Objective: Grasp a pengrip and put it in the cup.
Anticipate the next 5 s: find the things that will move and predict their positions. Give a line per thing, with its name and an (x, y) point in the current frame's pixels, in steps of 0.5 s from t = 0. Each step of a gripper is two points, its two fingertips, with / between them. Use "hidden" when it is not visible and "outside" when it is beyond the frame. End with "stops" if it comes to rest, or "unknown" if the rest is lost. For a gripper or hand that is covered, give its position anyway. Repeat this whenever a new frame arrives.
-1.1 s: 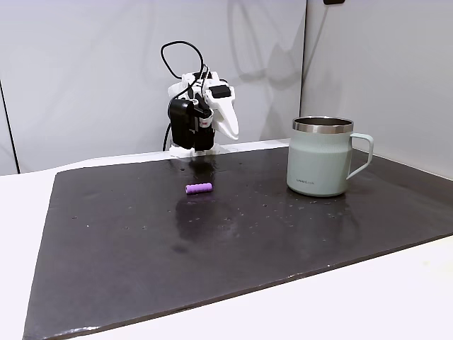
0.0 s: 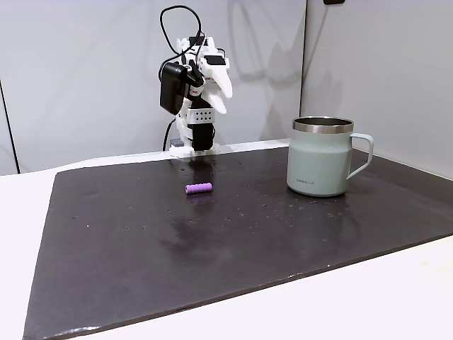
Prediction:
purple pen grip: (199, 188) (199, 188) (199, 188) (199, 188) (199, 188) (198, 187) (197, 187) (198, 161) (200, 120) (227, 81) hidden
white robot gripper: (229, 97)/(224, 113) (214, 94)/(210, 110) (201, 123)/(198, 127) (197, 155)/(193, 152) (195, 176)/(191, 170) (197, 182)/(194, 176) (198, 187)/(196, 182) (200, 164)/(198, 161) (203, 123)/(200, 120) (230, 83)/(226, 82) (266, 65)/(253, 72)

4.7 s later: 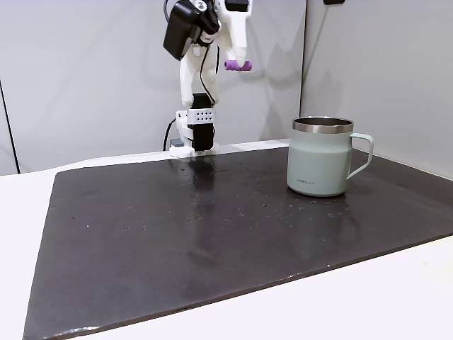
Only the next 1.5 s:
white robot gripper: (241, 67)/(236, 67) (283, 64)/(265, 75) (324, 60)/(293, 84) (357, 58)/(316, 91)

